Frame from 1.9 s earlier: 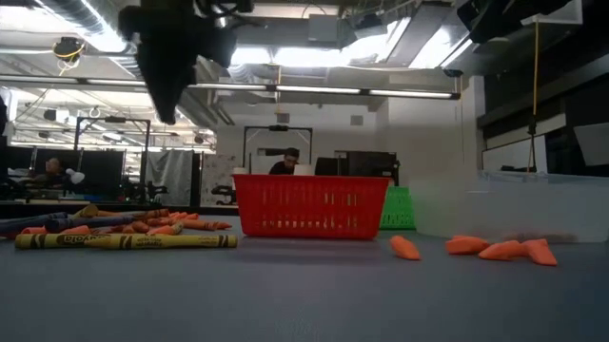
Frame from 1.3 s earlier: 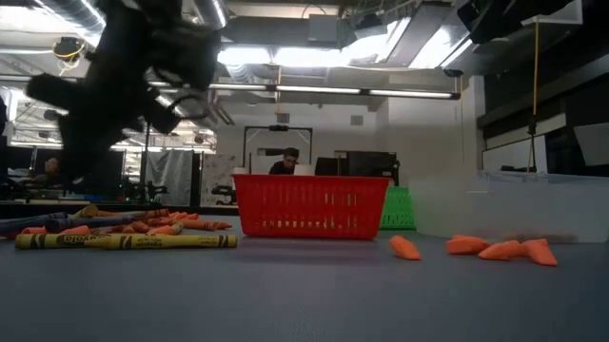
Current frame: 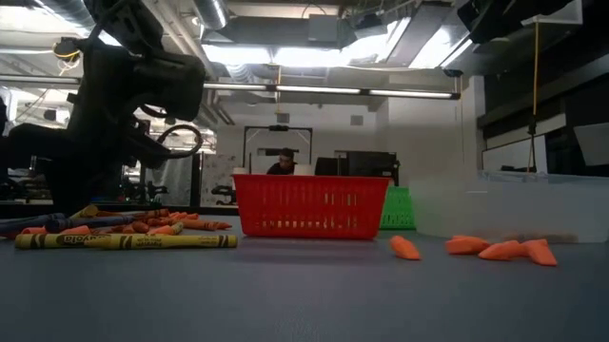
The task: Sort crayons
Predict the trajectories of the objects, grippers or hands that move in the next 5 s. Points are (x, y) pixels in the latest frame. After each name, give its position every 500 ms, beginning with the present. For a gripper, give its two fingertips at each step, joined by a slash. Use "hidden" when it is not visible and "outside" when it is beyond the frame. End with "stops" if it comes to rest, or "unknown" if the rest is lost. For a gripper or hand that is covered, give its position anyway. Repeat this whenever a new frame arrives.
red crayon: hidden hidden hidden (97, 198) (195, 161) (292, 123) (286, 126) (283, 131) (283, 136) hidden hidden
robot's left gripper: (70, 221)/(62, 223) (59, 229)/(51, 230) (57, 229)/(56, 229) (102, 202)/(102, 202) (217, 160)/(217, 160) (299, 121)/(299, 121) (290, 125)/(291, 125) (286, 128)/(286, 128) (285, 128)/(288, 128) (278, 141)/(281, 140) (236, 158)/(236, 154)

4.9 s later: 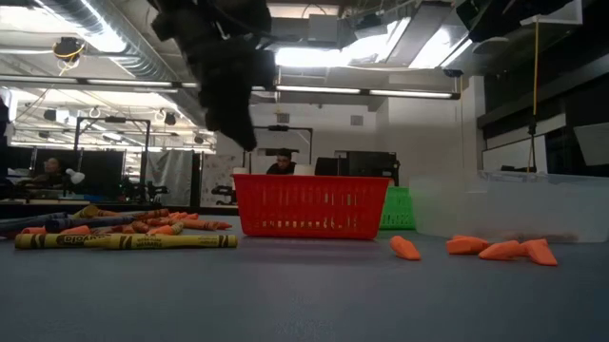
orange crayon: (157, 219) (157, 219) (157, 219) (157, 219) (180, 205) (246, 159) (327, 81) (354, 11) hidden hidden hidden
robot's left gripper: (251, 151)/(252, 147) (188, 187)/(188, 188) (156, 226)/(155, 228) (159, 228)/(159, 228) (178, 211)/(178, 211) (254, 163)/(254, 163) (336, 74)/(336, 73) outside outside outside outside
robot's right gripper: (506, 17)/(475, 36) (506, 17)/(475, 36) (506, 16)/(474, 35) (506, 16)/(474, 35) (506, 16)/(474, 35) (502, 11)/(471, 31) outside outside outside outside outside

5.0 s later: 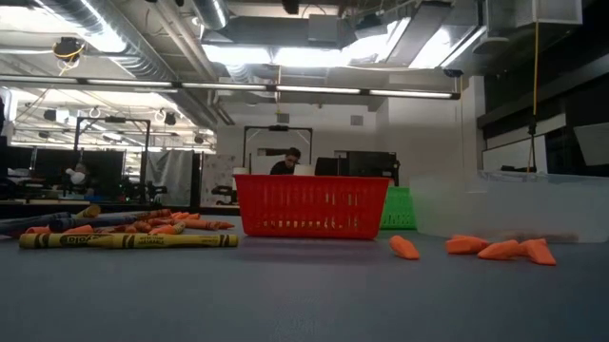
orange crayon: hidden (412, 64) (509, 151) (520, 176) (521, 181) (526, 214) hidden hidden hidden hidden hidden
orange crayon: (187, 224) (187, 224) (187, 224) (187, 224) (187, 224) (187, 224) (188, 224) (189, 224) (198, 224) (210, 219) (256, 167)
red-orange crayon: (200, 224) (200, 224) (200, 224) (200, 224) (200, 224) (200, 224) (200, 224) (200, 224) (208, 223) (215, 222) (217, 222)
robot's left gripper: outside (346, 33)/(347, 27) (344, 39)/(345, 33) (337, 55)/(337, 49) (268, 136)/(267, 132) (208, 171)/(204, 170) (187, 207)/(184, 207) (178, 230)/(176, 231) (180, 231)/(179, 231) (202, 217)/(202, 217) (258, 167)/(258, 167)
robot's right gripper: outside (389, 45)/(388, 46) (469, 141)/(465, 141) (487, 189)/(483, 187) (489, 197)/(484, 195) (490, 197)/(484, 195) (494, 199)/(477, 192) (494, 199)/(477, 192) (507, 192)/(489, 185) (474, 119)/(461, 121) (433, 69)/(423, 76)

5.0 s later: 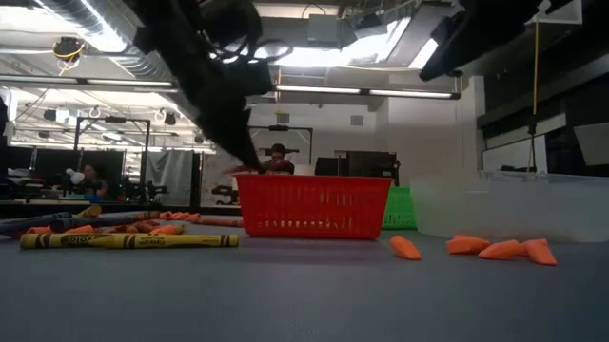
orange crayon: (256, 167) (321, 87) (338, 48) (344, 20) (346, 9) (359, 33) (427, 107) (499, 157) (511, 158) hidden hidden
red-orange crayon: (217, 222) (211, 223) (207, 223) stops
robot's left gripper: (258, 167)/(258, 167) (329, 87)/(329, 86) (352, 20)/(352, 19) (354, 2)/(354, 1) (354, 2)/(354, 2) (352, 14)/(353, 9) (338, 54)/(339, 49) (331, 69)/(332, 65) (248, 160)/(248, 161) (214, 175)/(212, 176) (190, 201)/(187, 202)
robot's right gripper: (433, 69)/(423, 76) (392, 39)/(391, 46) outside/(373, 9) outside outside outside (425, 77)/(424, 78) (489, 129)/(486, 129) (501, 135)/(497, 134) (505, 135)/(493, 133) (505, 135)/(492, 133)

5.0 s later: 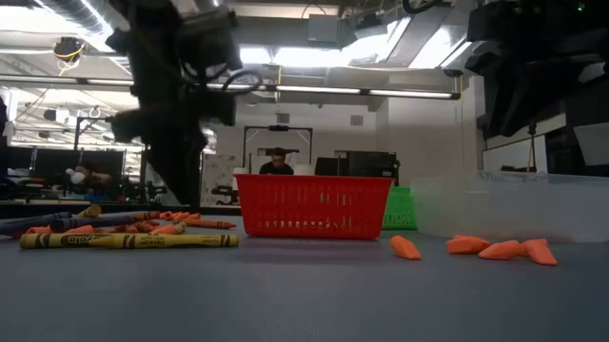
red-orange crayon: (206, 223) (208, 223) (200, 216) (262, 160) (290, 149) hidden hidden hidden hidden hidden hidden
robot's left gripper: (190, 201)/(187, 202) (182, 227)/(180, 228) (186, 224)/(185, 224) (254, 161)/(254, 161) (285, 144)/(285, 144) (283, 178)/(283, 178) (283, 178)/(283, 179) (282, 177)/(284, 178) (267, 147)/(269, 145) (239, 115)/(240, 105) (239, 142)/(239, 133)
robot's right gripper: (505, 135)/(492, 133) (505, 135)/(492, 133) (505, 135)/(492, 133) (505, 135)/(492, 133) (502, 134)/(489, 132) (494, 130)/(482, 128) stops

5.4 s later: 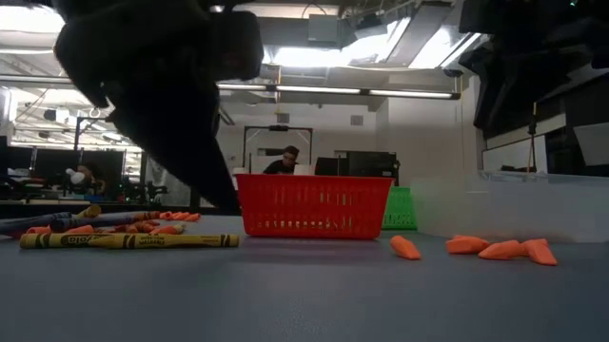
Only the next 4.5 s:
yellow crayon: (163, 241) (163, 241) (165, 242) (205, 205) (266, 165) (320, 145) (317, 162) (313, 192) (312, 226) (312, 226)
robot's left gripper: (231, 209)/(232, 208) (215, 240)/(214, 244) (212, 252)/(211, 254) (218, 239)/(218, 240) (327, 141)/(328, 140) (354, 142)/(355, 141) (340, 165)/(341, 165) (339, 167)/(340, 167) (334, 163)/(338, 163) (292, 114)/(294, 110)

